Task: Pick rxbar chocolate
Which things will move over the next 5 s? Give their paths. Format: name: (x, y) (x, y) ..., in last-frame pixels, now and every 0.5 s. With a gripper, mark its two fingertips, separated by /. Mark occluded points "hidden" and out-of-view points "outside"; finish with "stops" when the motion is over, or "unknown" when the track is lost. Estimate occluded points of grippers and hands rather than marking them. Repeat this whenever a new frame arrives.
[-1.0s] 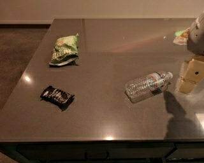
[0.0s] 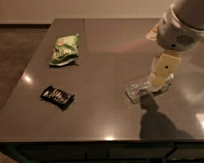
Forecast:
black chocolate RXBAR: (57, 96) (57, 96) (57, 96) (57, 96) (57, 96) (57, 96) (57, 96) (57, 95) (58, 93) (61, 91) (70, 77)
robot gripper: (154, 90)/(152, 79) (123, 89)/(122, 77) (97, 91)/(99, 78) (76, 97)/(79, 81) (61, 107)/(65, 88) (55, 110)/(61, 89) (50, 114)/(58, 90) (53, 109)/(59, 90) (57, 100)/(59, 91) (60, 97)/(62, 89) (70, 82)/(72, 75)

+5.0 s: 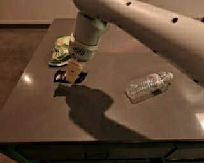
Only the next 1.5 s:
black chocolate RXBAR: (70, 77) (75, 68) (78, 64) (79, 61)
robot gripper: (70, 82)/(72, 75) (75, 73)/(77, 66) (77, 68)/(79, 61) (79, 66)/(80, 59)

